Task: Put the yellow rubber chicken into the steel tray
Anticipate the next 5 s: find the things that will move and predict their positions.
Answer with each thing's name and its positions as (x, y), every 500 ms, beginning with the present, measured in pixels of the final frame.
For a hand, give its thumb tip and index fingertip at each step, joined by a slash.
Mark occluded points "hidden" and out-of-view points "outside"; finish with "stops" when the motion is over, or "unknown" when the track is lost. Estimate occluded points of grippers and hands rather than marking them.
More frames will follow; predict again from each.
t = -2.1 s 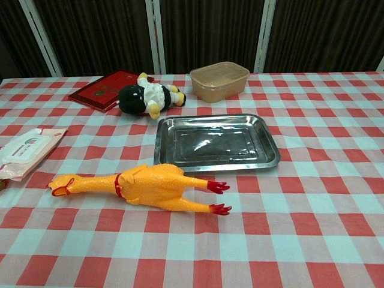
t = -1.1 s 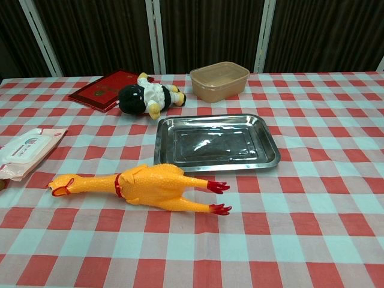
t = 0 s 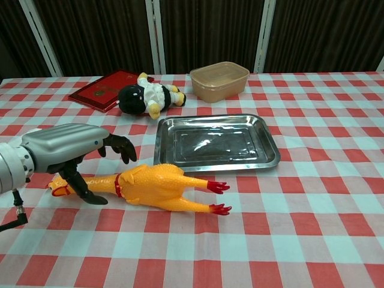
yellow rubber chicken: (144, 187) (144, 187) (143, 188) (143, 187) (141, 146) (165, 102) (206, 69) (242, 63) (264, 76) (262, 77) (260, 76)
left robot hand: (107, 202)/(134, 160) (118, 209)/(139, 169) (128, 199)/(141, 170) (131, 199)/(139, 170) (128, 156)/(134, 128) (150, 109)/(158, 70) (190, 75)/(201, 23) (225, 70)/(237, 17) (245, 82)/(260, 32) (244, 85)/(259, 34) (243, 86)/(257, 35)
right robot hand: outside outside outside outside outside outside (359, 89)/(333, 21) (331, 105)/(293, 42) (300, 106)/(280, 51) (293, 102)/(288, 56) (290, 99)/(286, 60)

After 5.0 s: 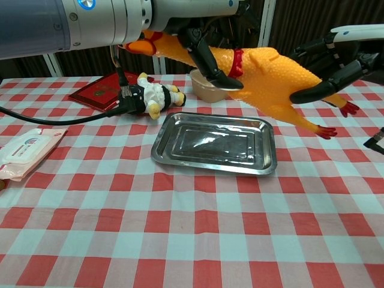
yellow rubber chicken: (260, 76) (261, 79) (263, 80) (264, 78) (264, 77) (261, 78) (236, 77) (225, 103) (230, 120) (218, 131) (216, 136)
left robot hand: (243, 86)/(257, 35) (244, 85)/(257, 33) (246, 86)/(259, 34) (249, 87)/(261, 36) (249, 86)/(260, 35) (244, 84)/(255, 34) (222, 82)/(226, 37) (213, 107)/(213, 83) (219, 124)/(218, 98) (201, 127)/(213, 78) (167, 100)/(177, 46)
right robot hand: (290, 98)/(286, 59) (293, 105)/(288, 62) (295, 109)/(286, 61) (292, 99)/(288, 60) (294, 96)/(290, 59) (307, 115)/(278, 58) (354, 90)/(332, 31) (371, 82)/(351, 25) (375, 80)/(356, 25) (374, 83)/(357, 28) (382, 77)/(368, 21)

